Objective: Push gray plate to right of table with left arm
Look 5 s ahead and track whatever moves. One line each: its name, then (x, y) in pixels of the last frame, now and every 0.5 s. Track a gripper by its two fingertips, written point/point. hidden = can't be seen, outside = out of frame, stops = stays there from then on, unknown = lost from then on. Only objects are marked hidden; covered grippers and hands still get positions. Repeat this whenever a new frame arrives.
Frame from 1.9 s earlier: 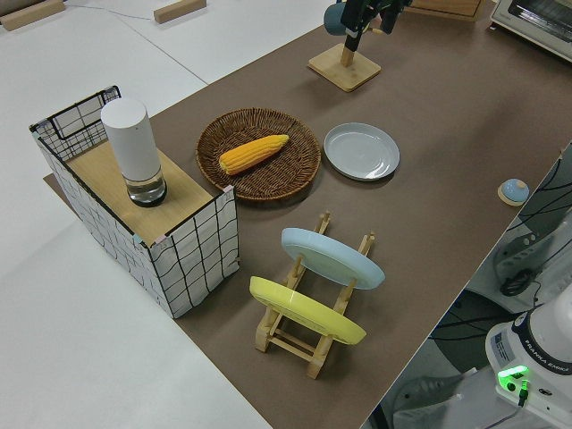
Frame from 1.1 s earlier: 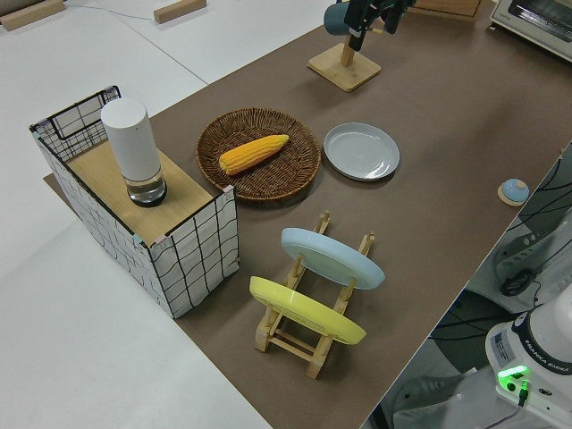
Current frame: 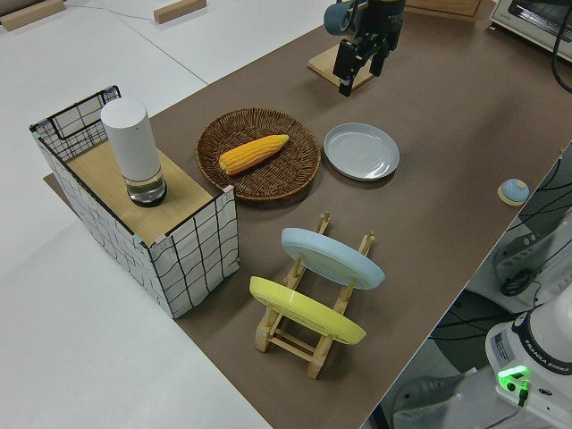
gray plate: (361, 152) (361, 152) (361, 152) (361, 152) (361, 152) (361, 152) (362, 152) (363, 151) (371, 147) (383, 140) (395, 133)
black robot gripper: (344, 95)/(374, 75) (340, 124)/(368, 103) (336, 152)/(361, 131) (334, 176)/(357, 153) (337, 186)/(359, 163) (340, 188)/(359, 166) (343, 184)/(356, 169) (347, 179)/(353, 172) (355, 172)/(359, 168) (366, 164)/(370, 161) (378, 157)/(381, 153)

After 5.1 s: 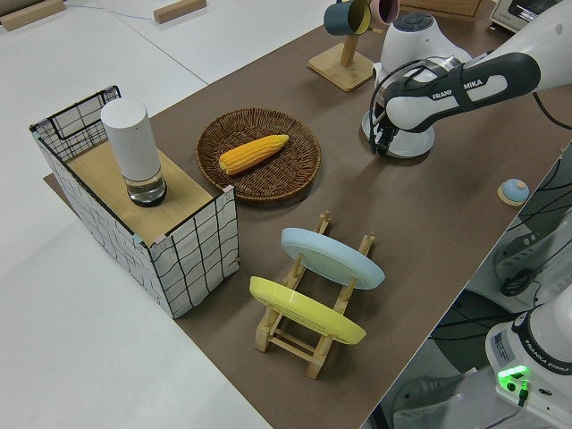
gray plate: (398, 131) (409, 122) (423, 111) (437, 99) (452, 90) (466, 82) stops
black robot gripper: (381, 155)/(384, 151) (393, 145)/(397, 141) (408, 132)/(412, 129) (423, 120)/(427, 116) (438, 111)/(443, 106) (453, 103)/(459, 97) (453, 108)/(469, 92) (447, 109)/(467, 88) (437, 105)/(458, 84) (428, 102)/(450, 80) (385, 109)/(410, 87)

